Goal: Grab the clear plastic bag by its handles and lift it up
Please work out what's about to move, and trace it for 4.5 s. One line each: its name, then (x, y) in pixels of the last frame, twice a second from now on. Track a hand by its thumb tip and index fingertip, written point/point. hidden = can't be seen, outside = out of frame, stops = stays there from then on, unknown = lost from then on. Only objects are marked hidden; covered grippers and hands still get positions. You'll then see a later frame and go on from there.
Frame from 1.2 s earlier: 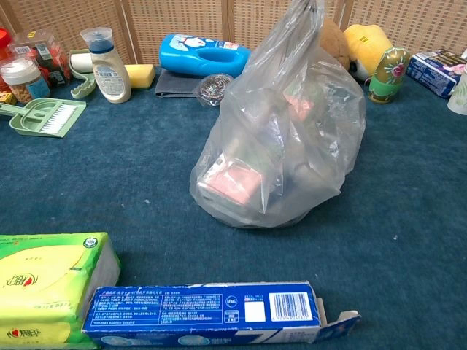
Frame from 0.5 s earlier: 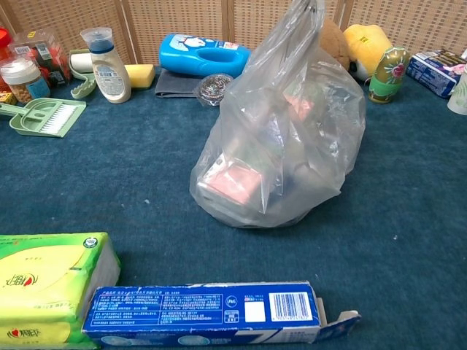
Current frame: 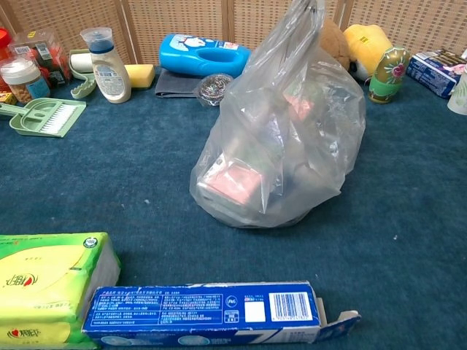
clear plastic bag with items: (280, 130) (280, 130) (279, 130) (275, 129) (272, 122) (272, 120) (271, 120) (268, 106) (275, 96) (304, 69)
black five-fingered robot hand: outside (414, 0)/(378, 52) (331, 0)/(306, 51) (275, 0)/(248, 26) (242, 0)/(212, 7) (231, 0)/(196, 3) (223, 0)/(184, 7) outside outside outside

